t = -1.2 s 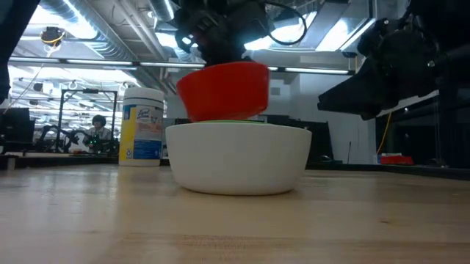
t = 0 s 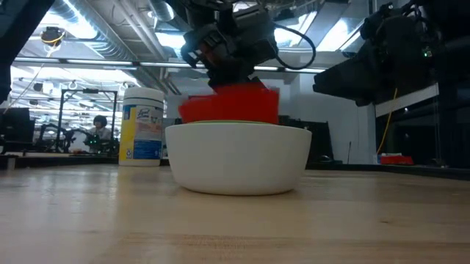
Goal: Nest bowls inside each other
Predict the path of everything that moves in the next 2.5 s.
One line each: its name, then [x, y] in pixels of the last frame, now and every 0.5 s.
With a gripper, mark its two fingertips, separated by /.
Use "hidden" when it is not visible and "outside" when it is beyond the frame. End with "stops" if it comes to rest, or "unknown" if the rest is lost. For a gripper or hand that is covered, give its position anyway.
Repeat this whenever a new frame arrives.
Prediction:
red bowl: [231, 112] [234, 138] stops
robot's left gripper: [253, 117]/[251, 115] [271, 106]/[262, 98] outside outside outside outside
robot's right gripper: [314, 78]/[313, 86] [315, 77]/[313, 86] [339, 6]/[334, 19] outside outside outside

